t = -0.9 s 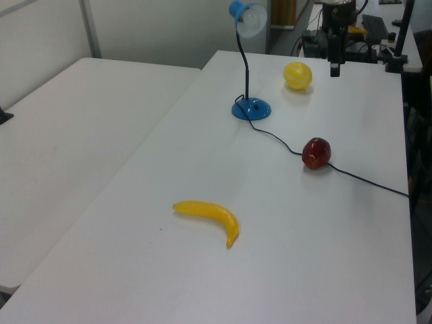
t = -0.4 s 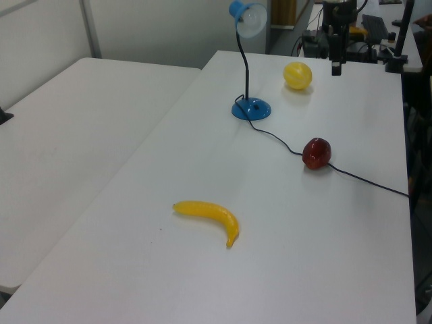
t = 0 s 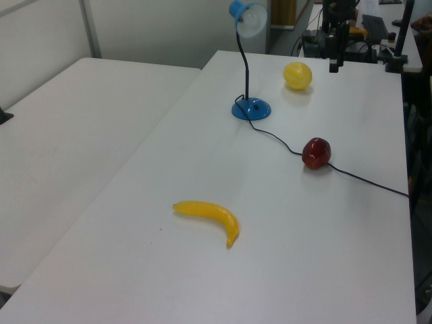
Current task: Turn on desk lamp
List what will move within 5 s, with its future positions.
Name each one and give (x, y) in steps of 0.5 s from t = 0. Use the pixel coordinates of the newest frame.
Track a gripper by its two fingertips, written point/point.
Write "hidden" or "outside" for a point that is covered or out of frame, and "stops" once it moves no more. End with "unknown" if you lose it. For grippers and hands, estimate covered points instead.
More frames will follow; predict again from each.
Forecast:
gripper: (339, 66)/(335, 72) (305, 70)/(305, 71) (288, 80)/(288, 80) (274, 89)/(274, 89) (274, 92)/(274, 92) (270, 97)/(270, 97) (263, 99)/(262, 99) (259, 104)/(259, 104) stops

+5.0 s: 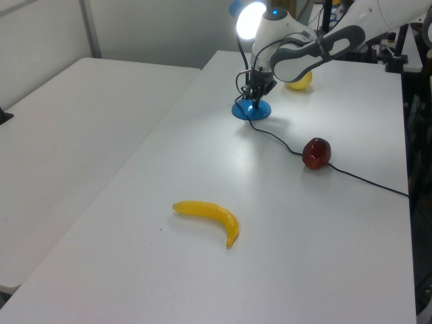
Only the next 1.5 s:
gripper: (256, 105)/(256, 105) (256, 105)/(256, 105) (255, 95)/(254, 95) (270, 95)/(270, 95)

